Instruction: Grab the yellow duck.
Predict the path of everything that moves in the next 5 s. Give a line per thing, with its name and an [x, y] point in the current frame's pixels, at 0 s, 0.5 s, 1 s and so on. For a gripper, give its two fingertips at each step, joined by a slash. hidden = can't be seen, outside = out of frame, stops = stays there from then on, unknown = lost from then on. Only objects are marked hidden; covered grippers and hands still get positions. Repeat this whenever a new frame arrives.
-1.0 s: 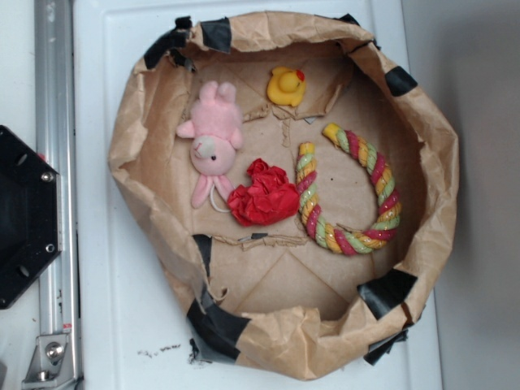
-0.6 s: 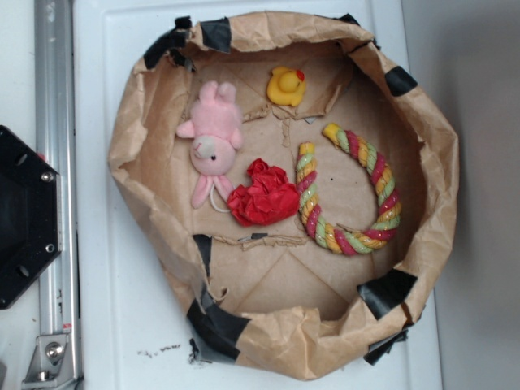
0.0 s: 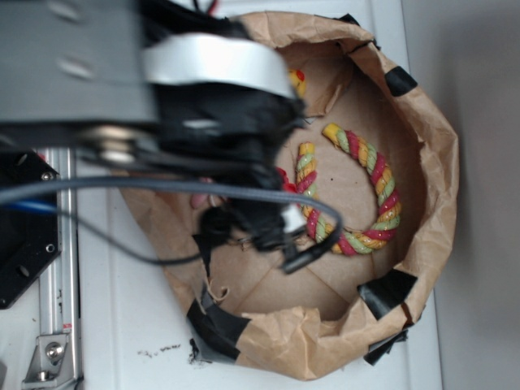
yellow rubber duck: [286, 86] hidden [286, 86] [286, 86] [286, 86] [286, 86] [286, 86] [287, 86] [289, 83] [292, 81] [294, 79]
black robot gripper: [264, 213]/[218, 114] [301, 154]/[245, 87] [323, 119]/[258, 62] [319, 124]/[258, 64] [315, 130]/[258, 66] [316, 132]/[263, 67] [319, 132]/[270, 67] [303, 130]/[262, 69] [297, 124]/[262, 67] [295, 113]/[268, 68] [294, 103]/[274, 68]

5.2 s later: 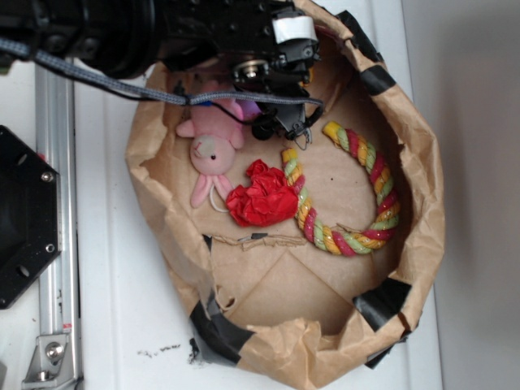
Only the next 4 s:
yellow rubber duck: [295, 78] [295, 78] hidden hidden [309, 80] [312, 83] [291, 102] [242, 142] [229, 152]
black robot gripper: [294, 99]/[276, 68] [301, 113]/[265, 62] [319, 115]/[276, 58] [327, 109]/[289, 57] [331, 100]/[303, 61] [330, 95]/[309, 66] [308, 116]/[287, 86] [259, 160]/[237, 126] [242, 175]/[223, 136]

